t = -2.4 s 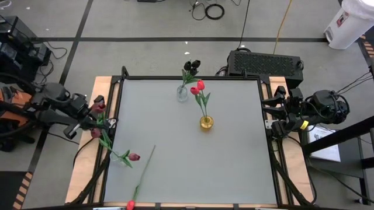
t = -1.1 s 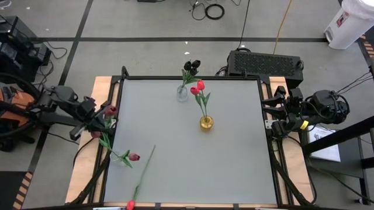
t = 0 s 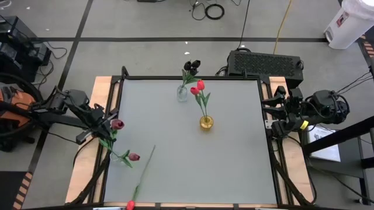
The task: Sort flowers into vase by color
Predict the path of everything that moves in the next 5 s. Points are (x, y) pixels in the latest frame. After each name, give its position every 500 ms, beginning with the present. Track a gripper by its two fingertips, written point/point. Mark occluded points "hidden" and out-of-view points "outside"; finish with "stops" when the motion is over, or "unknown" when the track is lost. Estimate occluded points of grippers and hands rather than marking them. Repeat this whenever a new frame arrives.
dark red tulip: (115, 130) (118, 130) (121, 131) (122, 131) (118, 133) (112, 135) (106, 143) (92, 146) (98, 147) (102, 146) (107, 145)
robot's left gripper: (116, 141)/(115, 141) (118, 141)/(118, 141) (120, 142)/(120, 142) (121, 141)/(121, 142) (119, 143)/(119, 143) (115, 145)/(115, 145) (109, 154)/(108, 154) (98, 157)/(97, 158) (104, 155)/(104, 155) (110, 153)/(110, 153) (113, 150)/(113, 151)

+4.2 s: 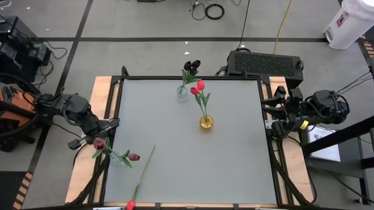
dark red tulip: (100, 147) (104, 146) (108, 144) (111, 144) (111, 147) (113, 148) (115, 148) (115, 147) (114, 141) (104, 130) (98, 128)
robot's left gripper: (106, 155)/(106, 155) (112, 152)/(112, 152) (113, 150)/(112, 150) (112, 150)/(112, 150) (112, 150)/(110, 152) (111, 151)/(109, 152) (111, 151)/(110, 151) (112, 150)/(111, 150) (112, 148)/(112, 148) (104, 138)/(103, 138) (101, 139)/(100, 140)

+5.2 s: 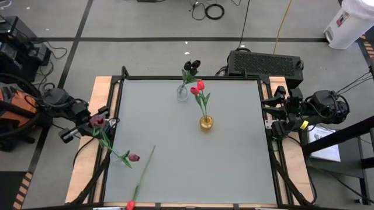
dark red tulip: (98, 128) (100, 125) (98, 123) (101, 123) (105, 126) (104, 126) (104, 125) (99, 122) (91, 119) (86, 120) (89, 119)
robot's left gripper: (101, 139)/(101, 139) (105, 137)/(104, 137) (103, 134)/(102, 135) (104, 137)/(103, 137) (107, 140)/(106, 140) (107, 140)/(106, 140) (105, 140)/(104, 140) (103, 136)/(102, 136) (96, 135)/(96, 135) (90, 137)/(90, 137) (94, 135)/(94, 135)

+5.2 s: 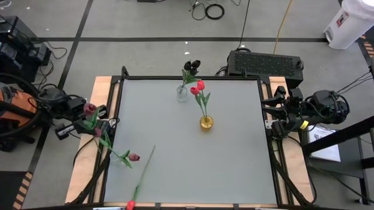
dark red tulip: (92, 118) (100, 129) (99, 136) (97, 137) (91, 126) (88, 117) (90, 119) (92, 120) (90, 120) (85, 121) (85, 120)
robot's left gripper: (95, 135)/(95, 135) (103, 141)/(103, 142) (102, 147)/(102, 147) (101, 148)/(100, 148) (103, 144)/(103, 144) (93, 132)/(93, 132) (103, 126)/(103, 126) (104, 127)/(104, 127) (97, 133)/(96, 133) (89, 138)/(89, 138) (92, 135)/(92, 135)

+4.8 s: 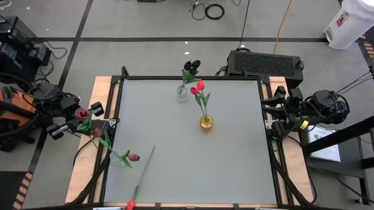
dark red tulip: (84, 121) (86, 119) (89, 116) (88, 115) (89, 113) (97, 107) (102, 101) (108, 96) (113, 94) (119, 94) (127, 94)
robot's left gripper: (91, 136)/(91, 136) (95, 133)/(94, 133) (96, 131)/(96, 131) (95, 131)/(95, 131) (96, 131)/(95, 131) (102, 123)/(102, 123) (109, 122)/(109, 123) (116, 116)/(115, 116) (121, 113)/(120, 113) (129, 115)/(128, 115) (135, 113)/(135, 113)
robot's right gripper: (261, 109)/(260, 103) (261, 109)/(260, 103) (261, 109)/(260, 103) (261, 109)/(260, 103) (261, 109)/(260, 103) (262, 107)/(260, 103) (264, 93)/(261, 90) (231, 94)/(230, 90) (194, 93)/(196, 86) (158, 99)/(162, 91) (142, 107)/(145, 98)

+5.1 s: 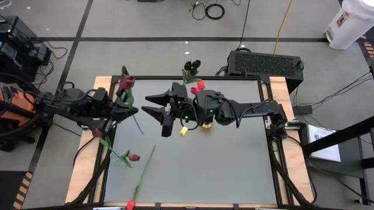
dark red tulip: (129, 94) (142, 92) (155, 97) (156, 95) (155, 95) (158, 92) (161, 90) (164, 88) stops
robot's left gripper: (139, 112)/(138, 112) (150, 109)/(150, 110) (160, 115)/(160, 116) (157, 114)/(157, 114) (157, 115)/(157, 116) (158, 118)/(156, 121) (147, 111)/(145, 115) (126, 108)/(125, 112) (106, 105)/(104, 108) (105, 112)/(104, 115) (101, 124)/(100, 126)
robot's right gripper: (142, 107)/(145, 98) (143, 107)/(146, 98) (143, 108)/(146, 98) (148, 103)/(149, 100) (149, 102)/(149, 102) (150, 100)/(150, 100) (157, 91)/(157, 91) (160, 92)/(160, 92) stops

